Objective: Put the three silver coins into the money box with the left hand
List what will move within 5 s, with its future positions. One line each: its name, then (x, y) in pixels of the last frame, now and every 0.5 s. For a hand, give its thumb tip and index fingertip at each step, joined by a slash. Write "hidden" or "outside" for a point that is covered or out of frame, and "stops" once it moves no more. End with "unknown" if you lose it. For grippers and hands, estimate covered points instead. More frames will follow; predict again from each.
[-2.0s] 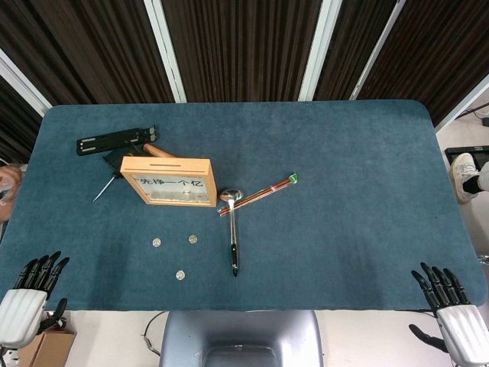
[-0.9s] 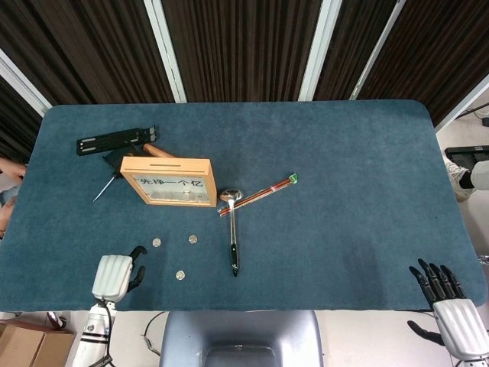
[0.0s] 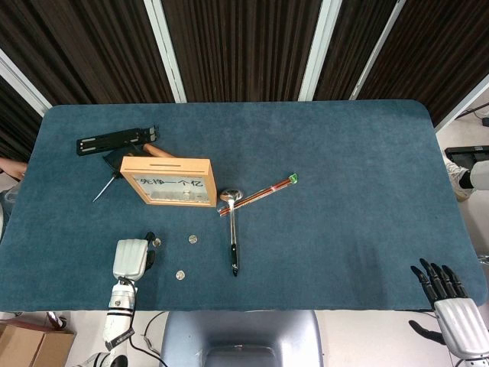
silver coin: (157, 242) (157, 242) (157, 242) (157, 242) hidden hidden hidden hidden hidden (164, 161) (166, 162)
left robot hand: (153, 252)/(154, 238) (154, 246)/(154, 237) (157, 246)/(158, 239) (157, 245)/(159, 239) (154, 242)/(154, 238) (152, 240)/(153, 236) (151, 237)/(152, 233) (147, 193)/(147, 188) (156, 160)/(155, 155) (165, 162)/(165, 158) (168, 162)/(167, 158)
right robot hand: (410, 322)/(411, 267) (410, 322)/(413, 267) (413, 322)/(416, 267) (416, 323)/(419, 267) (415, 323)/(418, 268) (414, 323)/(417, 268) (413, 323)/(416, 268) (419, 320)/(423, 264) (423, 316)/(430, 260) (426, 316)/(434, 260) (427, 317)/(436, 261)

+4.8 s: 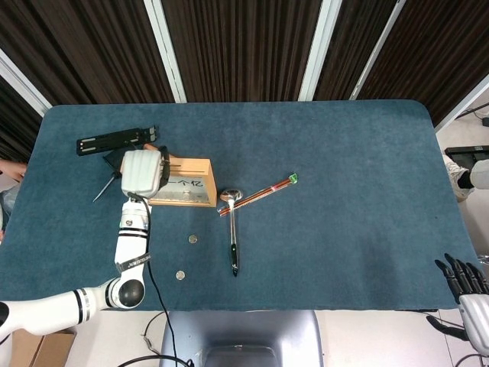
left robot hand: (167, 162)/(167, 158) (168, 163)/(168, 158) (167, 162)/(167, 157) (164, 164)/(166, 157) (171, 215)/(176, 199) (173, 274)/(180, 256) (175, 286)/(182, 270) (175, 287)/(182, 272) (177, 285)/(182, 272) (178, 282)/(182, 271) (177, 279)/(181, 271)
right robot hand: (427, 317)/(436, 261) (427, 317)/(436, 261) (427, 318)/(436, 261) (427, 318)/(436, 261) (423, 320)/(430, 264) (419, 323)/(423, 267) stops

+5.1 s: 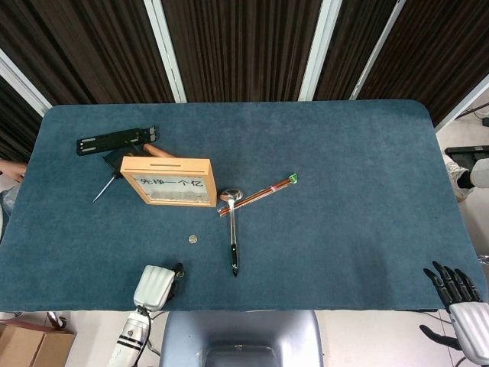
left robot hand: (177, 279)/(181, 271) (177, 277)/(180, 271) (177, 275)/(178, 270) (174, 264)/(175, 260) (163, 222)/(163, 217) (169, 158)/(168, 153) (173, 161)/(173, 157) (171, 164)/(171, 159) (170, 165)/(171, 154) (176, 178)/(179, 163) (184, 228)/(188, 214)
right robot hand: (420, 326)/(424, 269) (421, 326)/(425, 268) (420, 326)/(425, 268) (420, 325)/(424, 268) (423, 323)/(428, 265) (427, 317)/(436, 260) (430, 316)/(440, 259) (431, 317)/(441, 260) (431, 317)/(441, 260) (431, 317)/(440, 260) (426, 321)/(432, 264)

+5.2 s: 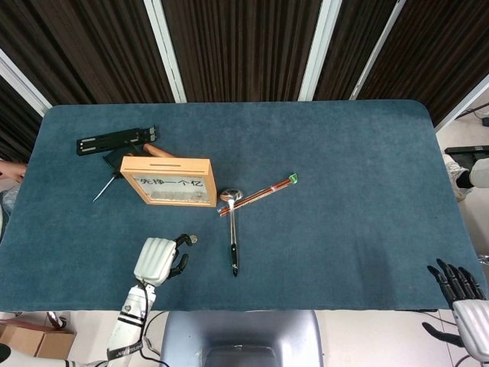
left robot hand: (186, 255)/(190, 244) (197, 252)/(200, 242) (196, 245)/(199, 235) (192, 245)/(195, 235) (192, 244)/(195, 235) (192, 243)/(194, 235) (191, 241)/(193, 235) (191, 239)/(192, 235) (190, 239)/(191, 235) (189, 237)/(190, 232) (187, 225)/(188, 221)

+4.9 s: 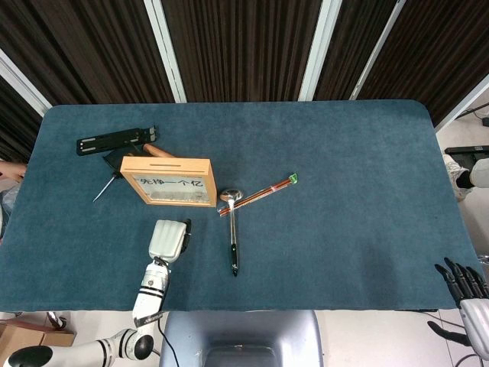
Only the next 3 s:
left robot hand: (189, 233)/(189, 229) (180, 190)/(180, 186) (176, 155)/(175, 151) (173, 161)/(173, 157) (170, 164)/(170, 160) (170, 175)/(173, 134) (116, 268)/(121, 226)
right robot hand: (428, 323)/(436, 265) (432, 319)/(441, 261) (438, 317)/(450, 259) (437, 317)/(449, 260) (436, 317)/(449, 259) (432, 319)/(442, 261) (427, 323)/(434, 266)

